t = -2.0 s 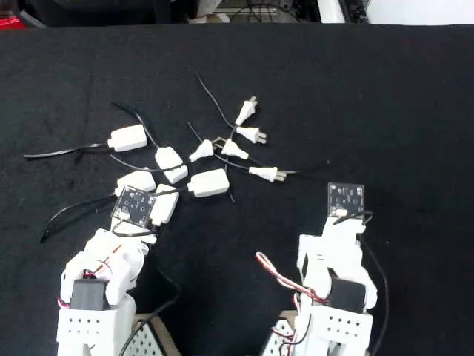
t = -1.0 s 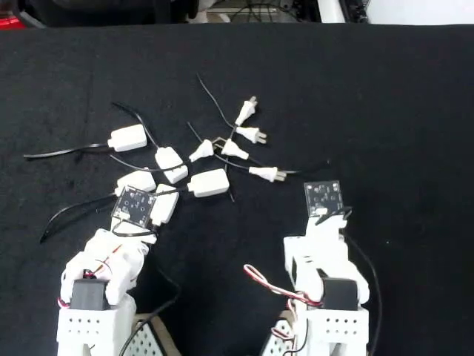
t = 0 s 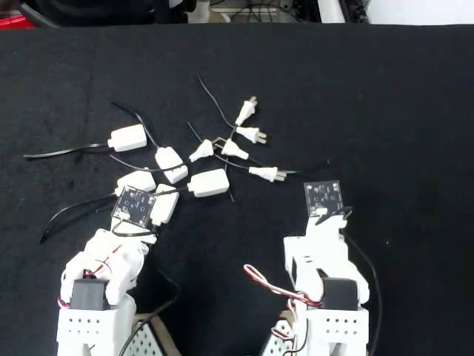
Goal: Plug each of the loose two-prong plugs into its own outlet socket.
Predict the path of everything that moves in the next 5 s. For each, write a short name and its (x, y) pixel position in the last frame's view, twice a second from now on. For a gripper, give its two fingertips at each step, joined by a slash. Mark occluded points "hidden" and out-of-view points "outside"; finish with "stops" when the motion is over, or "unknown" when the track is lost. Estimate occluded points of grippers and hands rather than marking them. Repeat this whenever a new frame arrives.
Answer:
white two-prong plug with black cord: (203, 151) (203, 151) (203, 151) (203, 151) (203, 151) (203, 151) (203, 151) (203, 149) (202, 143) (200, 139) (199, 138)
white two-prong plug with black cord: (233, 150) (233, 150) (233, 150) (233, 150) (233, 150) (233, 150) (233, 150) (234, 150) (238, 157) stops
right gripper: (314, 237)/(321, 236) (314, 237)/(321, 236) (313, 235)/(322, 234) (294, 231)/(307, 226) (277, 214)/(294, 199) (268, 199)/(284, 183) (262, 186)/(274, 170) (263, 176)/(270, 165) (274, 170)/(283, 161) (280, 182)/(289, 173) (281, 205)/(291, 197)

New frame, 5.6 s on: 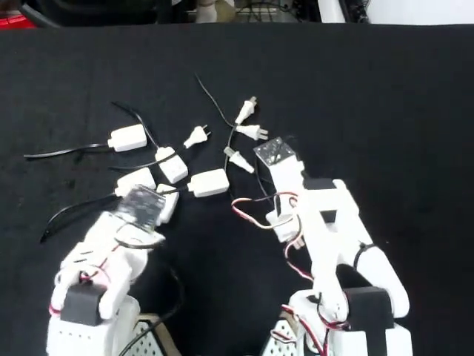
white two-prong plug with black cord: (290, 231) (290, 231) (290, 231) (290, 231) (290, 232) (288, 237) (281, 238) (282, 237) (286, 230) (285, 243) (287, 245)
white outlet socket with black cord: (164, 205) (164, 206) (164, 206) (164, 207) (164, 241) hidden (164, 292) stops
left gripper: (147, 228)/(138, 225) (157, 219)/(138, 213) (167, 217)/(144, 208) (176, 216)/(151, 203) (181, 258)/(158, 244) (182, 294)/(163, 277) (189, 294)/(167, 276) stops
right gripper: (284, 233)/(294, 226) (284, 233)/(294, 226) (284, 233)/(294, 226) (284, 233)/(294, 226) (284, 234)/(294, 227) (282, 238)/(292, 231) (274, 238)/(286, 231) (275, 235)/(289, 227) (278, 231)/(291, 223) (277, 242)/(290, 234) (279, 245)/(292, 236)

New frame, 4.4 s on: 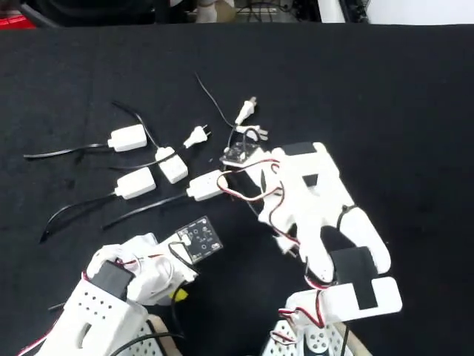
white two-prong plug with black cord: (284, 243) (287, 245) (289, 247) (284, 248) (282, 256) (283, 258) (286, 256) hidden hidden hidden hidden
white outlet socket with black cord: (164, 292) (164, 292) (164, 292) (164, 292) (164, 292) (164, 292) (164, 291) (167, 257) stops
left gripper: (187, 294)/(167, 277) (187, 294)/(167, 277) (187, 294)/(167, 277) (187, 294)/(167, 277) (187, 294)/(167, 277) (188, 294)/(167, 276) (189, 294)/(167, 276) (184, 220)/(164, 214) (197, 223)/(186, 222) (210, 226)/(208, 231) (153, 215)/(140, 212)
right gripper: (277, 242)/(290, 234) (278, 244)/(291, 235) (283, 251)/(296, 240) (278, 251)/(289, 241) (277, 260)/(287, 250) (279, 263)/(287, 252) (281, 260)/(290, 249) (264, 240)/(272, 230) (245, 241)/(253, 231) (227, 242)/(234, 231) (215, 241)/(223, 231)

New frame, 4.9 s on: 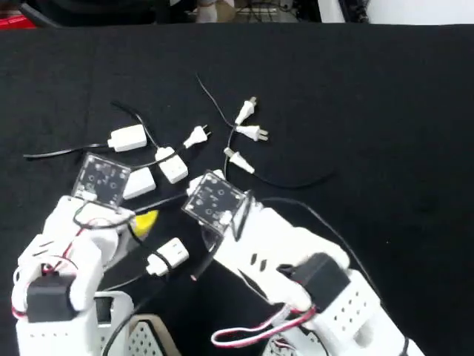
white two-prong plug with black cord: hidden hidden hidden hidden hidden hidden hidden hidden (164, 247) (255, 208) (326, 185)
white outlet socket with black cord: (168, 257) (168, 257) (168, 257) (167, 257) (165, 259) (163, 261) (161, 263) (165, 262) (170, 261) (254, 225) (322, 203)
left gripper: (157, 211)/(144, 209) (139, 228)/(121, 225) (136, 237)/(115, 233) (137, 244)/(114, 237) (137, 245)/(113, 238) stops
right gripper: (217, 243)/(224, 232) (209, 237)/(216, 226) (196, 244)/(203, 234) (188, 246)/(196, 235) (184, 249)/(191, 239) (181, 252)/(188, 242) (178, 256)/(185, 246) (170, 254)/(178, 244) (161, 251)/(170, 241) (252, 212)/(262, 204) (323, 190)/(334, 182)

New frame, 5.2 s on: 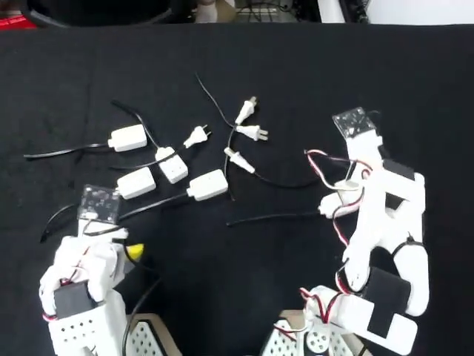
white outlet socket with black cord: (207, 185) (207, 185) (207, 185) (207, 187) (204, 180) (204, 211) hidden hidden hidden (167, 268) (165, 257)
left gripper: (144, 245)/(119, 237) (186, 226)/(159, 211) (215, 209)/(191, 188) (221, 204)/(198, 179) (213, 194)/(199, 174) (205, 230)/(194, 208) (176, 281)/(165, 260) (185, 276)/(167, 258) (196, 277)/(177, 259) (192, 273)/(171, 254) (184, 260)/(164, 243)
right gripper: (339, 191)/(350, 183) (341, 179)/(358, 169) (315, 167)/(333, 153) (305, 165)/(323, 150) (304, 166)/(322, 152) (296, 169)/(314, 155) (294, 171)/(312, 156) (290, 172)/(308, 158) stops

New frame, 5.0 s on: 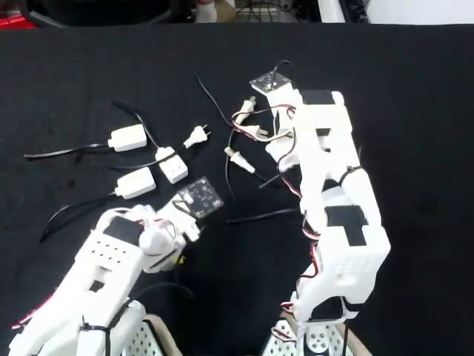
white outlet socket with black cord: (335, 197) (335, 197) (335, 194) (335, 188) stops
white outlet socket with black cord: (165, 257) (164, 242) (159, 234) stops
left gripper: (184, 260)/(164, 243) (170, 247)/(153, 230) (154, 241)/(138, 226) (141, 250)/(126, 235) (140, 255)/(122, 241) stops
right gripper: (290, 172)/(308, 158) (289, 175)/(307, 161) (278, 175)/(295, 161) (251, 170)/(267, 155) (246, 164)/(261, 149) (244, 161)/(258, 147) (234, 164)/(248, 151) (235, 162)/(245, 151) (240, 155)/(250, 145) (199, 179)/(206, 168) (216, 243)/(223, 231)

